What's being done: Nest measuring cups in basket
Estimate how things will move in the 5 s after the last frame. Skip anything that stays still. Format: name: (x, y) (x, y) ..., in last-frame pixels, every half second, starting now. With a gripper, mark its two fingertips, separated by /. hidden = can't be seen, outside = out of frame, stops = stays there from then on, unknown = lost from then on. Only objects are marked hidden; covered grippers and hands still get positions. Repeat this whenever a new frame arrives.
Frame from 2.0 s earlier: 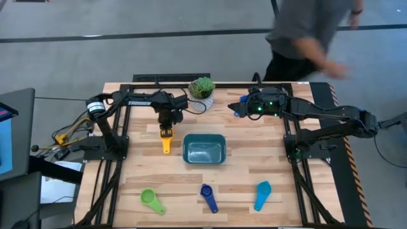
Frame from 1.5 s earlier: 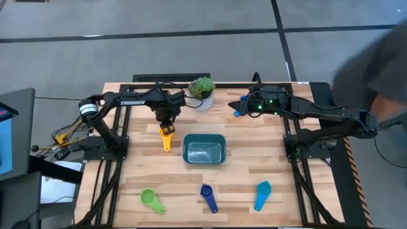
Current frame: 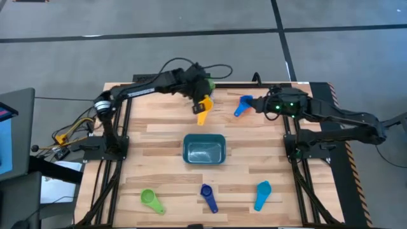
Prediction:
yellow measuring cup: (205, 109) (233, 102) (245, 100) (246, 102) stops
robot's left gripper: (205, 97)/(205, 97) (235, 90)/(235, 90) (246, 88)/(246, 88) (247, 91)/(247, 91) (246, 91)/(246, 91) (246, 90)/(247, 92) (244, 90)/(245, 92) (236, 90)/(237, 92) (232, 79)/(233, 81) (229, 79)/(230, 81) (226, 80)/(227, 82)
robot's right gripper: (246, 100)/(248, 100) (250, 101)/(253, 102) (252, 103)/(254, 104) (252, 102)/(255, 103) (253, 101)/(255, 102) (253, 101)/(255, 102) (252, 102)/(254, 103) (263, 105)/(266, 106) (250, 98)/(250, 98) (249, 100)/(249, 100) (254, 104)/(254, 104)

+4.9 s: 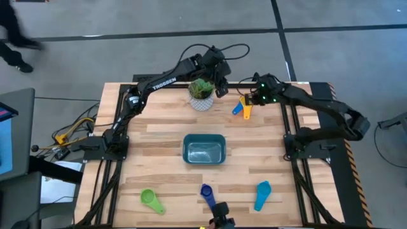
robot's left gripper: (227, 80)/(228, 82) (226, 81)/(226, 83) (218, 84)/(219, 86) (224, 84)/(225, 86) (234, 78)/(235, 80) (233, 83)/(234, 85) (230, 85)/(231, 87) (224, 69)/(225, 72) stops
robot's right gripper: (250, 101)/(250, 101) (252, 112)/(252, 112) (237, 110)/(237, 110) (244, 109)/(244, 109) (260, 109)/(260, 109) (256, 113)/(256, 113) (246, 107)/(246, 107) (233, 93)/(233, 93) (230, 94)/(230, 94) (232, 103)/(233, 103) (231, 97)/(232, 97)

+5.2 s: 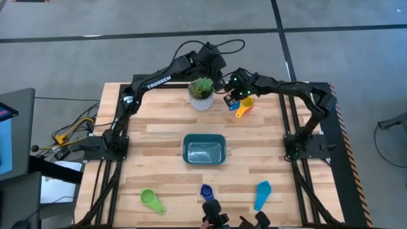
robot's left gripper: (221, 70)/(222, 73) (219, 74)/(220, 77) (223, 79)/(224, 82) (235, 94)/(236, 96) (236, 104)/(237, 106) (233, 107)/(234, 109) (233, 108)/(234, 110) (234, 111)/(235, 113) (231, 109)/(232, 111) (231, 115)/(232, 117) (212, 128)/(213, 129)
robot's right gripper: (230, 97)/(231, 97) (236, 110)/(236, 110) (243, 103)/(243, 103) (257, 110)/(257, 110) (255, 113)/(255, 113) (251, 117)/(251, 117) (242, 117)/(243, 117) (242, 115)/(242, 115) (244, 109)/(244, 109) (246, 111)/(246, 111) (244, 116)/(244, 116)

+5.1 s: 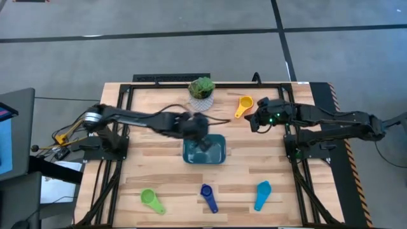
green measuring cup: (151, 200) (151, 200) (151, 200) (153, 202) (154, 203) (154, 203) (154, 202) (155, 199) (157, 193) (159, 186) (159, 184)
robot's left gripper: (206, 130)/(207, 131) (170, 157)/(172, 160) (148, 182)/(150, 187) (148, 186)/(150, 191) (148, 189)/(149, 194) (146, 196)/(147, 201) (147, 199)/(149, 204) (148, 200)/(148, 203) (154, 185)/(154, 186) (161, 175)/(159, 177) (153, 163)/(156, 168)
robot's right gripper: (244, 118)/(244, 117) (243, 115)/(244, 115) (243, 117)/(244, 117) (242, 121)/(243, 121) (243, 121)/(244, 121) (243, 120)/(244, 120) (237, 124)/(238, 124) (235, 124)/(236, 124) (234, 124)/(235, 123) stops

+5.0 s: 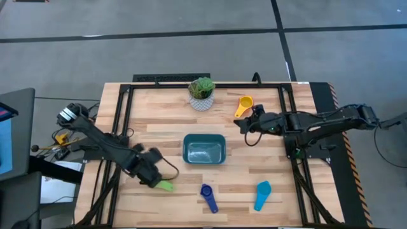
green measuring cup: (159, 184) (159, 183) (158, 184) (161, 180) (181, 153) (211, 120) (232, 107) (244, 101) (245, 103) (245, 104) (247, 107)
robot's left gripper: (153, 163)/(156, 168) (144, 180)/(150, 181) (143, 178)/(149, 179) (153, 173)/(153, 173) (178, 140)/(178, 140) (211, 108)/(211, 108) (233, 93)/(233, 93) (248, 88)/(248, 88) (246, 93)/(246, 93) stops
robot's right gripper: (233, 121)/(234, 121) (234, 117)/(235, 117) (233, 118)/(234, 118) (232, 123)/(233, 123) (242, 121)/(242, 120) (254, 118)/(255, 117) (258, 111)/(259, 111) (260, 106)/(261, 106) stops

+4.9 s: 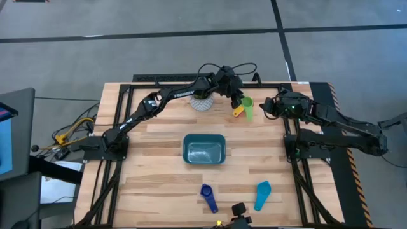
robot's left gripper: (244, 93)/(245, 96) (234, 92)/(235, 94) (227, 102)/(227, 102) (232, 106)/(232, 106) (233, 109)/(233, 109) (234, 108)/(234, 108) (237, 110)/(237, 111) (237, 114)/(237, 114) (235, 116)/(235, 116) (233, 108)/(233, 108) (235, 110)/(235, 110)
robot's right gripper: (259, 105)/(260, 105) (258, 110)/(259, 111) (252, 114)/(254, 114) (245, 113)/(246, 113) (245, 116)/(246, 116) (252, 117)/(253, 117) (247, 116)/(247, 116) (240, 117)/(241, 117) (242, 119)/(243, 118) (255, 127)/(257, 127) (259, 144)/(260, 143)

